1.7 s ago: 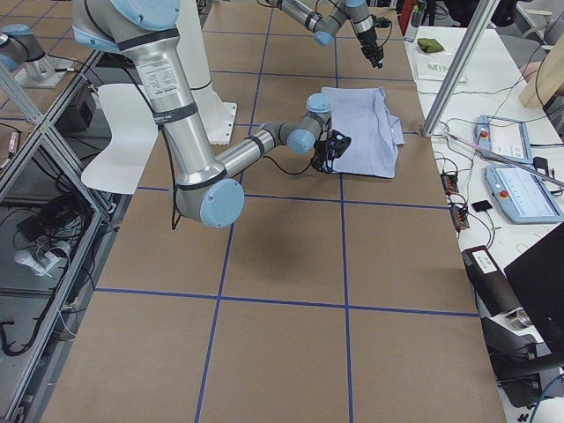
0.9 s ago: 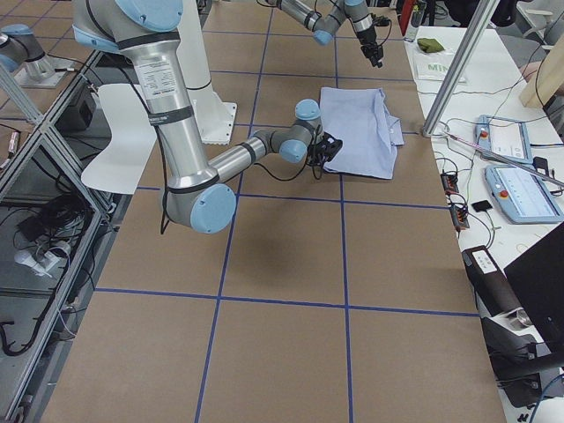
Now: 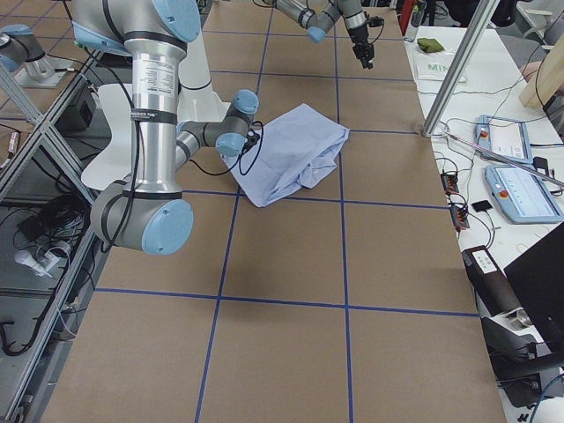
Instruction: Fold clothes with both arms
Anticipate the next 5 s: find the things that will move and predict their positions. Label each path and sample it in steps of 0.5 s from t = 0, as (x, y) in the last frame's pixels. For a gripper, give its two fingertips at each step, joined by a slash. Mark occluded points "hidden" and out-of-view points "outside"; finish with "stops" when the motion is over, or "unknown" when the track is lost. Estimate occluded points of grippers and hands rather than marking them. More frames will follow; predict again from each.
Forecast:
light blue shirt: (284, 153) (267, 156) (264, 156) (264, 156) (264, 156) (268, 155) (275, 151) (285, 147) (309, 138) (323, 133) (323, 133)
robot's left gripper: (366, 69)/(371, 70) (336, 74)/(341, 74) (300, 89)/(307, 90) (282, 104)/(289, 106) (280, 107)/(287, 110) (282, 112)/(288, 114) (288, 114)/(288, 114) (316, 105)/(316, 105) (360, 103)/(361, 103) (370, 98)/(374, 100) (362, 87)/(366, 89)
robot's right gripper: (224, 146)/(224, 147) (198, 136)/(190, 143) (260, 128)/(243, 141) (300, 135)/(284, 150) (309, 142)/(292, 157) (310, 144)/(294, 159) (308, 144)/(293, 159) (307, 143)/(292, 159) (305, 140)/(291, 156) (299, 132)/(286, 148) (286, 137)/(275, 152)

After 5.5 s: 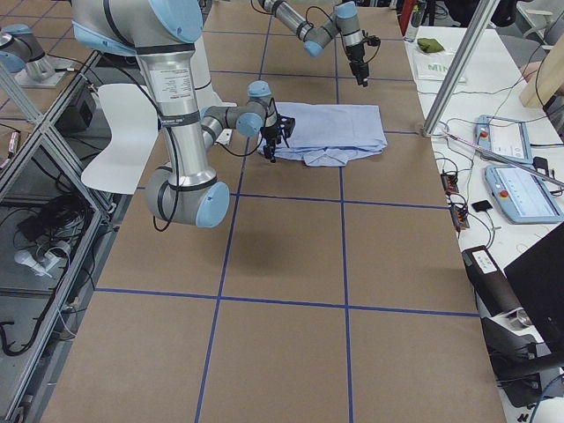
robot's left gripper: (361, 86)/(365, 87) (360, 86)/(365, 87) (360, 85)/(365, 87) (357, 81)/(361, 82) (353, 76)/(358, 78) (352, 75)/(357, 76) stops
robot's right gripper: (279, 147)/(273, 161) (296, 159)/(293, 173) (301, 153)/(296, 168) (295, 143)/(289, 158) (306, 150)/(304, 164) (325, 161)/(325, 174) (330, 154)/(329, 169) (312, 134)/(301, 150) (289, 133)/(272, 144) (275, 138)/(258, 148) (270, 142)/(254, 152)

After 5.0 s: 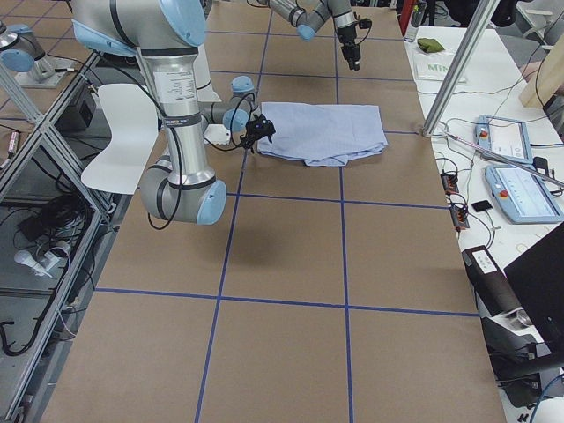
light blue shirt: (323, 133) (323, 133) (323, 133) (323, 133) (321, 133) (320, 133) (320, 133) (320, 133) (320, 133) (316, 133) (303, 131)
robot's left gripper: (352, 70)/(357, 71) (352, 70)/(357, 71) (352, 69)/(356, 70) (347, 68)/(352, 69) (308, 77)/(313, 77) (272, 97)/(277, 98) (261, 103)/(265, 105) (258, 106)/(261, 107) (261, 108)/(261, 108) (261, 101)/(261, 101) (252, 85)/(252, 85)
robot's right gripper: (270, 143)/(254, 152) (268, 145)/(254, 153) (266, 149)/(262, 151) (265, 146)/(265, 146) (262, 142)/(262, 143) (260, 142)/(259, 142) (259, 142)/(259, 142) (259, 142)/(259, 142) (259, 142)/(258, 142) (256, 140)/(256, 140) (242, 125)/(242, 126)

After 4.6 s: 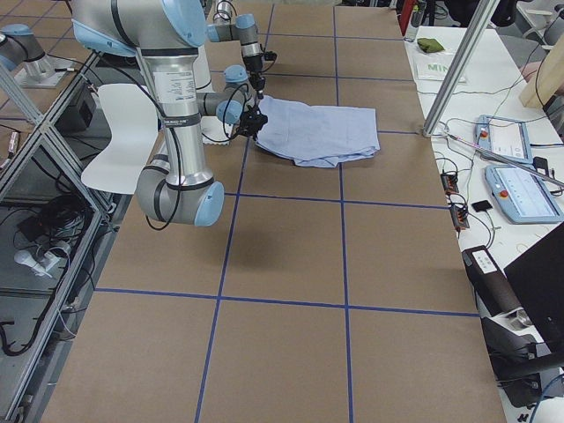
light blue shirt: (316, 133) (300, 131) (303, 131) (310, 133) (316, 134) (318, 134) stops
robot's left gripper: (261, 99)/(261, 99) (251, 82)/(251, 82) (277, 72)/(277, 72) (308, 77)/(308, 77) (330, 93)/(331, 93) (354, 94)/(358, 95) (360, 81)/(368, 83) (354, 61)/(355, 65) (351, 29)/(348, 35) (347, 0)/(341, 7) outside/(335, 0)
robot's right gripper: (255, 139)/(254, 139) (243, 122)/(243, 122) (274, 118)/(273, 118) (304, 127)/(304, 127) (325, 137)/(325, 137) (353, 145)/(347, 151) (369, 139)/(355, 152) (376, 155)/(368, 173) (378, 187)/(377, 210) (360, 227)/(361, 253) (341, 254)/(343, 282)

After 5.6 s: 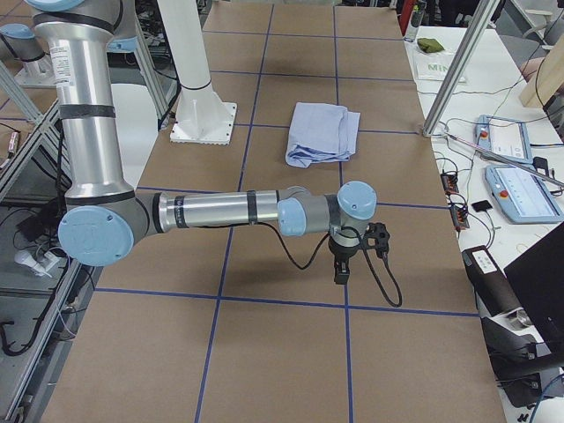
robot's right gripper: (336, 252)/(337, 280) (328, 249)/(330, 277) (324, 248)/(326, 277) (324, 242)/(325, 271) (323, 241)/(325, 270) (322, 240)/(324, 269) stops

